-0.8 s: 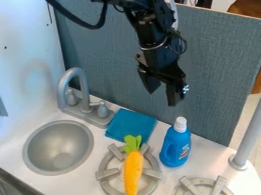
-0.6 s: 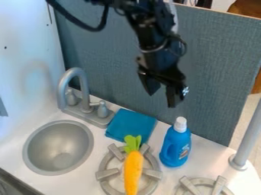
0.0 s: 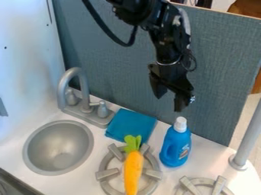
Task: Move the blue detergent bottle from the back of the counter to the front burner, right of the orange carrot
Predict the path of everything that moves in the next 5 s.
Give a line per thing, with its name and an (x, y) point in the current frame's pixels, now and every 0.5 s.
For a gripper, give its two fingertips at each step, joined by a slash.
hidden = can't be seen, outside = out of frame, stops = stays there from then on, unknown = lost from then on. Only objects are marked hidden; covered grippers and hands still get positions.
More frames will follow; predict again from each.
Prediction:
blue detergent bottle with white cap: (176, 145) (176, 145) (176, 145) (176, 145) (177, 145) (174, 142) (169, 144) (160, 165) (155, 180) (157, 186) (158, 192)
black robot gripper: (159, 98)/(178, 111) (163, 109)/(181, 124) (168, 115)/(185, 131) (173, 117)/(186, 129) (177, 121)/(185, 129) (172, 117)/(180, 124) (163, 116)/(172, 124) (155, 138)/(165, 147) (150, 155)/(161, 165) (150, 165)/(162, 174) (150, 174)/(163, 183)

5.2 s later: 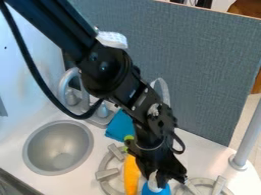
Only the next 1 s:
black robot gripper: (149, 179)/(162, 188) (150, 176)/(168, 188) (145, 177)/(172, 192)

